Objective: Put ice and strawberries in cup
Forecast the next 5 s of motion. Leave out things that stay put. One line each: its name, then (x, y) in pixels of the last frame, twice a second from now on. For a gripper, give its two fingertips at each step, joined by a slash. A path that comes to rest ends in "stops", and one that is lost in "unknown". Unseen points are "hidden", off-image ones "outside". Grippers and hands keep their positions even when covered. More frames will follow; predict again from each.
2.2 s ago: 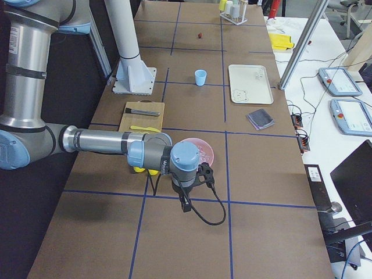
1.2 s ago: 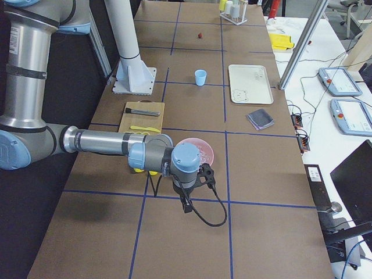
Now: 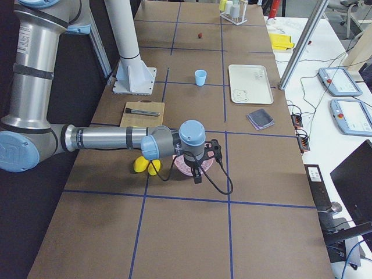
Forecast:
clear ice cube: hidden hidden (189, 166) (189, 166) (189, 166) (189, 166) (189, 166) (189, 166) (189, 164) (188, 159) (188, 155)
robot's right gripper: (192, 160)/(197, 179) (190, 150)/(192, 167) (187, 149)/(189, 165) (186, 151)/(187, 166) (185, 154)/(186, 167) (185, 155)/(186, 167) (186, 156)/(187, 167) (186, 156)/(187, 166) (186, 159)/(187, 165) (186, 159)/(187, 163) (185, 155)/(185, 159)

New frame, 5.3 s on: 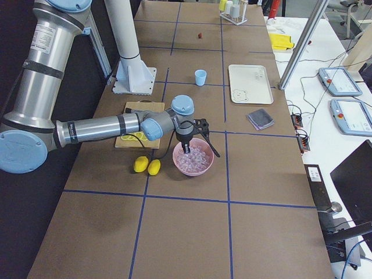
clear ice cube: (187, 152) (196, 123) (201, 98) (199, 85) (197, 71) (197, 69) hidden hidden hidden hidden hidden
robot's right gripper: (185, 148)/(186, 151) (197, 120)/(197, 124) (203, 88)/(202, 91) (198, 72)/(197, 75) (197, 68)/(196, 71) (199, 67)/(198, 70) (200, 65)/(197, 72) (201, 65)/(198, 73) (203, 81)/(199, 91) (199, 104)/(196, 115) (195, 125)/(195, 136)

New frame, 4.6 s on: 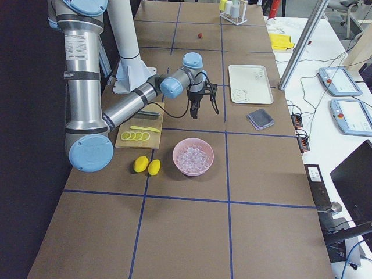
clear ice cube: (192, 154) (192, 154) (192, 154) (192, 154) (192, 154) (192, 154) (192, 154) (192, 154) (192, 153) (192, 153) (193, 143)
robot's right gripper: (198, 108)/(195, 118) (195, 128)/(195, 139) (195, 135)/(196, 147) (194, 139)/(195, 151) (193, 141)/(194, 153) (193, 143)/(193, 155) (192, 144)/(192, 155) (190, 146)/(191, 155) (190, 146)/(190, 155) (189, 149)/(189, 153) (190, 147)/(190, 150)

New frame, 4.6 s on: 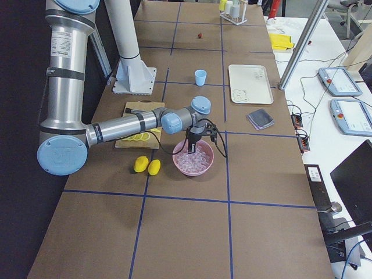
clear ice cube: (192, 153) (193, 141) (194, 124) (197, 95) (199, 70) (199, 71) (199, 71) hidden hidden hidden hidden
robot's right gripper: (189, 149)/(189, 153) (190, 145)/(190, 148) (197, 118)/(196, 122) (199, 81)/(198, 83) (201, 67)/(200, 69) (199, 68)/(198, 70) (200, 68)/(198, 71) (201, 66)/(197, 73) (205, 72)/(201, 80) (210, 94)/(207, 104) (203, 127)/(203, 138)

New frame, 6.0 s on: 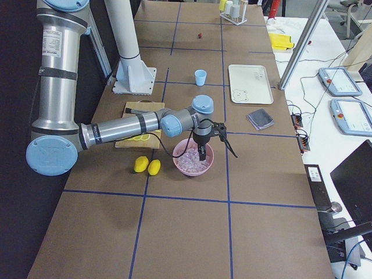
clear ice cube: (201, 161) (201, 161) (201, 161) (201, 161) (201, 161) (201, 161) (201, 161) (201, 159) (200, 152) (200, 121) (199, 91)
robot's right gripper: (200, 149)/(201, 160) (198, 150)/(200, 160) (195, 150)/(197, 161) (195, 152)/(197, 163) (195, 154)/(197, 163) (198, 153)/(200, 162) (197, 154)/(199, 163) (197, 155)/(199, 162) (199, 153)/(200, 157) (202, 125)/(202, 128) (200, 82)/(199, 85)

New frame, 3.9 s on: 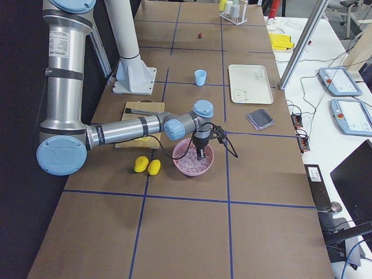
clear ice cube: (201, 159) (200, 129) (199, 98) (199, 68) (199, 69) hidden hidden hidden hidden hidden hidden
robot's left gripper: outside/(195, 1) outside/(194, 1) outside/(194, 1) outside/(195, 2) outside/(195, 2) outside/(195, 2) outside/(195, 3) (200, 6)/(199, 10) (199, 23)/(199, 29) (198, 30)/(197, 37) (198, 32)/(198, 38)
robot's right gripper: (198, 155)/(199, 159) (201, 134)/(202, 138) (201, 90)/(200, 93) (201, 66)/(200, 69) (201, 67)/(200, 69) (201, 70)/(200, 72) (202, 67)/(199, 74) (206, 64)/(200, 75) (202, 80)/(197, 94) (200, 89)/(196, 102) (201, 90)/(197, 103)

